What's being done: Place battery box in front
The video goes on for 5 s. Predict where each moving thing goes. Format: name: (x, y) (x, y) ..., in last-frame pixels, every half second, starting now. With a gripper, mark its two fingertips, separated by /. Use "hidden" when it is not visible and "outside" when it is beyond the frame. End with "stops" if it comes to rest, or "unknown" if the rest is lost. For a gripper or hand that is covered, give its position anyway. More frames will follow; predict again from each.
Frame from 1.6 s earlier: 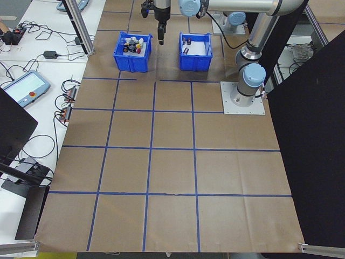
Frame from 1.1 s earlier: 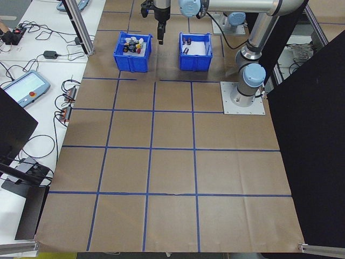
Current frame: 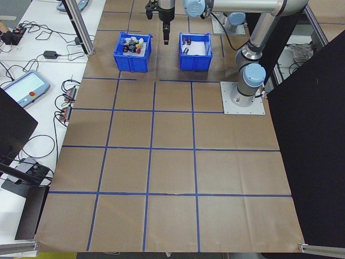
blue bin with colorful buttons: (133, 52) (133, 52) (133, 52) (133, 52) (133, 52) (133, 52) (132, 51) (132, 50) (131, 48) (132, 39) (135, 23)
blue bin with batteries: (195, 52) (195, 52) (195, 52) (195, 52) (195, 52) (195, 52) (195, 52) (195, 52) (195, 52) (192, 52) (187, 51)
right gripper: (166, 44)/(166, 39) (184, 45)/(178, 40) (202, 45)/(191, 40) (219, 44)/(204, 41) (221, 45)/(206, 43) (221, 47)/(206, 46) (219, 49)/(205, 48) (214, 49)/(205, 48) (210, 49)/(205, 48) (206, 48)/(203, 48) (201, 48)/(198, 47)
left gripper: outside outside (141, 7)/(155, 10) (144, 25)/(158, 28) (143, 35)/(158, 38) (142, 45)/(158, 47) (142, 49)/(155, 50) (143, 45)/(151, 45) (144, 40)/(148, 40) outside outside

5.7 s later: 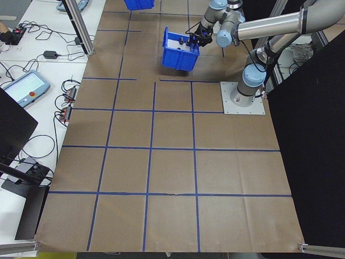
blue bin with colorful buttons: (139, 1) (144, 2) (148, 3) (150, 4) (152, 4) (154, 6) (163, 9) (173, 12) (177, 18) (179, 25) (180, 32)
blue bin with batteries: (180, 51) (164, 48) (147, 45) (142, 44) (140, 44) (137, 44) (137, 46) stops
right gripper: (195, 47)/(192, 46) (180, 45)/(177, 44) (164, 43)/(162, 42) (159, 42)/(156, 41) (155, 41)/(153, 41) (152, 40)/(149, 40) (156, 38)/(149, 36) (161, 35)/(148, 33) (162, 35)/(151, 31) (162, 35)/(156, 31) (162, 35)/(162, 31)

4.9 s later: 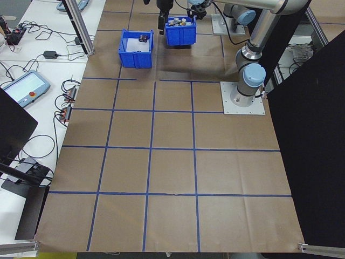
blue bin with colorful buttons: (181, 31) (179, 37) (179, 41) (179, 43) stops
right gripper: (161, 35)/(161, 30) (165, 39)/(165, 34) (165, 39)/(165, 35) (165, 39)/(165, 35) (165, 39)/(165, 35) (165, 39)/(165, 34) (165, 38)/(165, 34) (165, 38)/(165, 34) (165, 39)/(165, 35) (166, 40)/(166, 36) (167, 42)/(167, 37)
left gripper: (194, 21)/(196, 21) (192, 29)/(195, 29) (191, 33)/(194, 34) (189, 32)/(195, 33) (186, 25)/(198, 29) outside outside outside outside outside outside

